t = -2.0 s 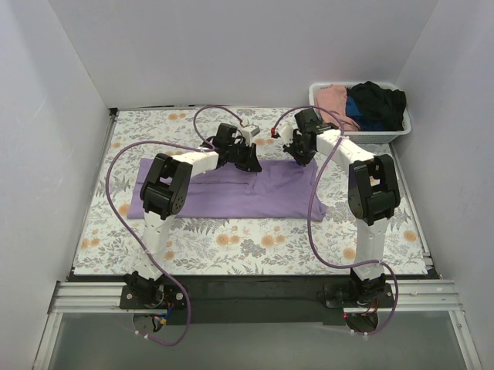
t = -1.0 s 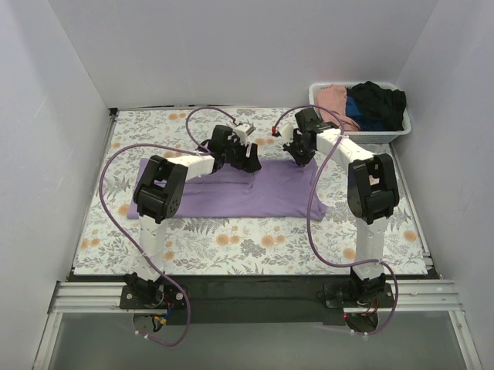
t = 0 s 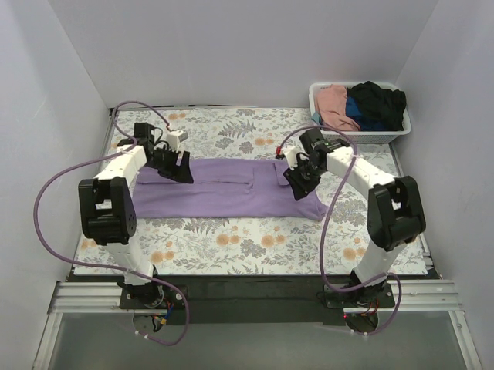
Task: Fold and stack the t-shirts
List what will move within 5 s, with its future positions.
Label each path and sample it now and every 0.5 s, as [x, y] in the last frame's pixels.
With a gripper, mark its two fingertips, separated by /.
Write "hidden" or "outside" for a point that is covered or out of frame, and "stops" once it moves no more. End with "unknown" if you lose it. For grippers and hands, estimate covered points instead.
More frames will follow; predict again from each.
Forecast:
purple t-shirt: [228, 189] [228, 189] [212, 181] [220, 189] [227, 196] [233, 203] [236, 205] [242, 196] [249, 184] stops
robot's left gripper: [182, 177]/[194, 181] [168, 205]/[177, 212] [158, 209]/[166, 217] [173, 193]/[181, 203] [188, 201]/[191, 209] [261, 219]/[264, 228] [227, 158]/[234, 160] [214, 160]/[221, 159] [208, 155]/[222, 154] [202, 141]/[215, 160] [219, 233]/[217, 253]
robot's right gripper: [295, 199]/[300, 194] [314, 214]/[315, 213] [301, 176]/[302, 175] [291, 141]/[294, 137] [292, 140]/[296, 135] [311, 153]/[316, 149] [285, 163]/[287, 161] [277, 157]/[277, 157] [278, 136]/[283, 129] [273, 123]/[288, 97] [288, 248]/[284, 225]

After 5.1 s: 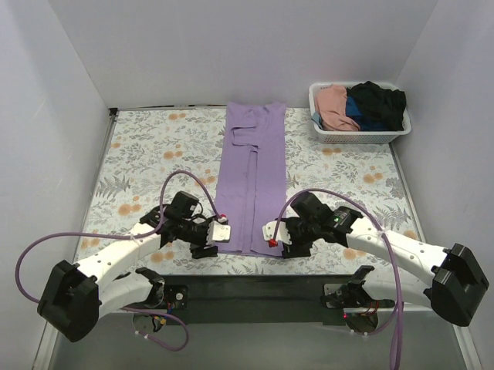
purple t-shirt: [251, 181] [251, 181] [251, 182] [250, 183] [251, 174] [251, 164] [252, 154] stops
robot's left gripper: [220, 238]/[218, 255] [217, 242]/[215, 256] [222, 249]/[221, 253] [222, 252]/[222, 254] [229, 220]/[229, 222] [231, 175]/[231, 177] [231, 150]/[231, 152] [230, 150]/[231, 151] [211, 139]/[217, 148] [225, 180]/[227, 191] [222, 191]/[223, 198]
robot's right gripper: [288, 253]/[284, 233] [283, 258]/[278, 244] [275, 260]/[274, 255] [276, 254]/[276, 254] [272, 221]/[272, 221] [274, 182]/[274, 182] [270, 147]/[270, 147] [269, 148]/[269, 148] [272, 134]/[275, 123] [275, 197]/[275, 184] [277, 197]/[277, 192]

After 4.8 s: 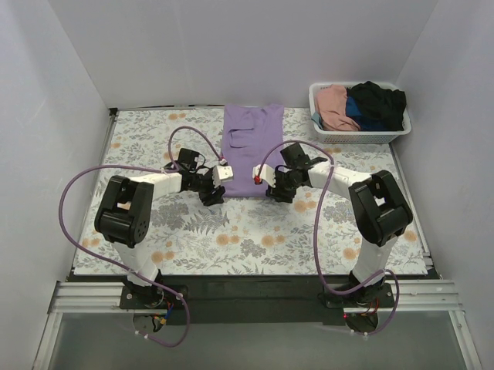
purple t-shirt: [252, 153] [252, 150] [250, 150] [248, 198] [248, 197] [248, 196] [247, 198] [245, 200] [244, 202] [244, 202] [282, 203]
robot's left gripper: [222, 190]/[224, 202] [222, 187]/[223, 188] [221, 175]/[222, 177] [212, 214]/[212, 216] [214, 199]/[214, 201] [214, 178]/[214, 179] [214, 177]/[215, 179] [197, 147]/[205, 149] [206, 188]/[217, 188] [197, 182]/[212, 184] [187, 162]/[206, 168]
robot's right gripper: [277, 201]/[277, 189] [279, 190]/[279, 190] [282, 165]/[282, 165] [284, 200]/[284, 200] [282, 189]/[282, 189] [270, 170]/[270, 170] [272, 184]/[272, 178] [276, 150]/[284, 139] [242, 215]/[253, 206] [225, 200]/[241, 184] [253, 213]/[267, 195]

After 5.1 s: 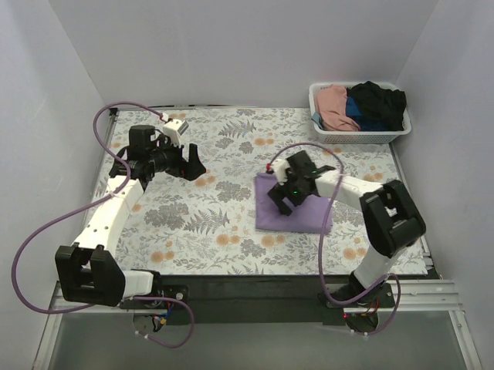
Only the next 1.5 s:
purple t-shirt: [294, 203] [362, 203] [374, 201] [376, 203]
robot's left gripper: [187, 162]/[207, 169] [194, 164]/[211, 172] [193, 161]/[211, 169] [189, 156]/[210, 157]
robot's right gripper: [283, 212]/[297, 195] [356, 214]/[369, 196] [370, 213]/[383, 195] [360, 170]/[380, 153]

